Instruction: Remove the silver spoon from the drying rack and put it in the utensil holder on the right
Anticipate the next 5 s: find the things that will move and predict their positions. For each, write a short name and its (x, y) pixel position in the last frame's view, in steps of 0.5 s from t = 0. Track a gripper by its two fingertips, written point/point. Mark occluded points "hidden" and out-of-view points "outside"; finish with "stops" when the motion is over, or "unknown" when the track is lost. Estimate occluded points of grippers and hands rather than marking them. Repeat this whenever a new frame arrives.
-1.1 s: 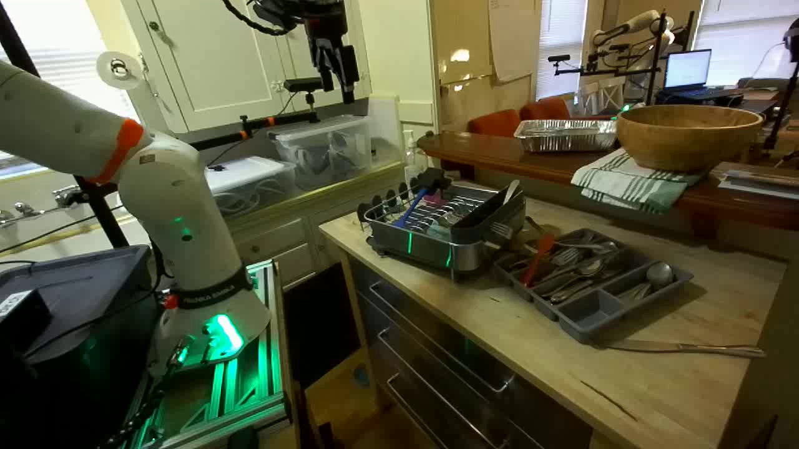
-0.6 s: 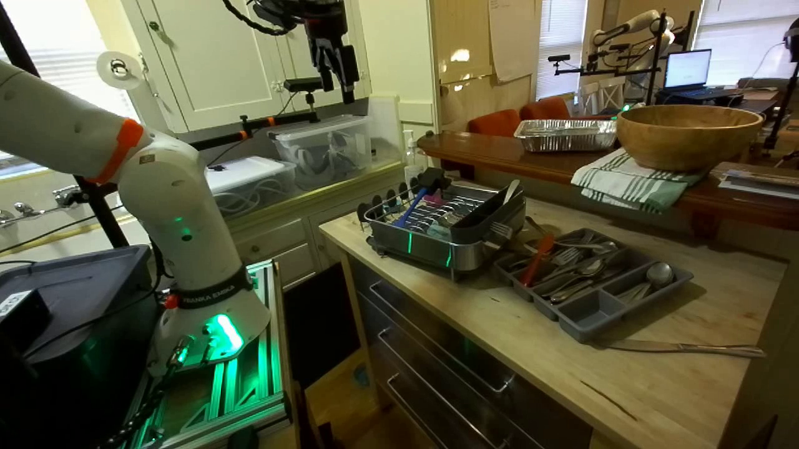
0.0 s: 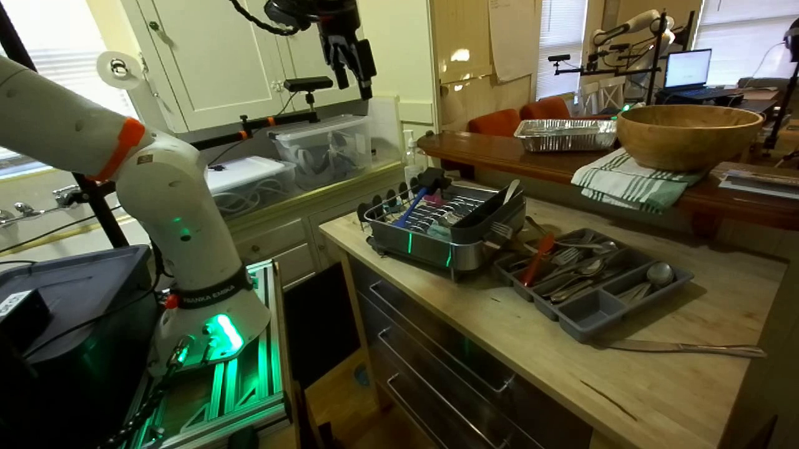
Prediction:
silver spoon: (501, 210) (501, 210) (501, 210) (501, 210) (501, 210) (501, 210) (501, 210) (499, 209) (497, 208) (495, 207) (507, 178)
gripper: (368, 101)/(346, 91) (426, 105)/(399, 100) (450, 117)/(422, 113) (472, 139)/(444, 133) (509, 171)/(482, 165) (514, 174)/(487, 168) (522, 188)/(495, 181) (531, 192)/(506, 185) (526, 194)/(514, 191) (512, 184)/(511, 184) (509, 146)/(507, 146)

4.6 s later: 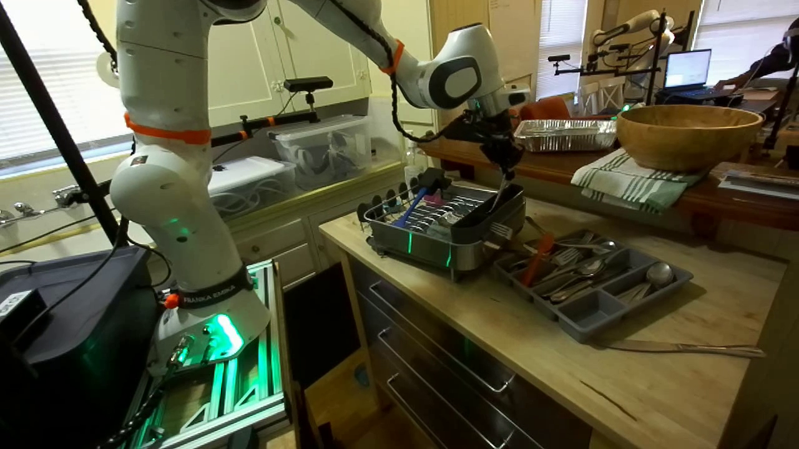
silver spoon: (494, 207) (510, 171) (527, 144) (551, 173) (561, 184) (607, 206) (598, 234) (591, 248) (584, 260) (586, 275) (587, 282)
gripper: (511, 179)/(509, 179) (509, 137)/(508, 136) (552, 94)/(550, 94) (574, 138)/(573, 137) (581, 141)/(580, 140) (639, 159)/(638, 158) (635, 196)/(634, 195) (629, 218)/(628, 217) (627, 230)/(626, 229) (627, 245)/(626, 245) (622, 240)/(613, 238)

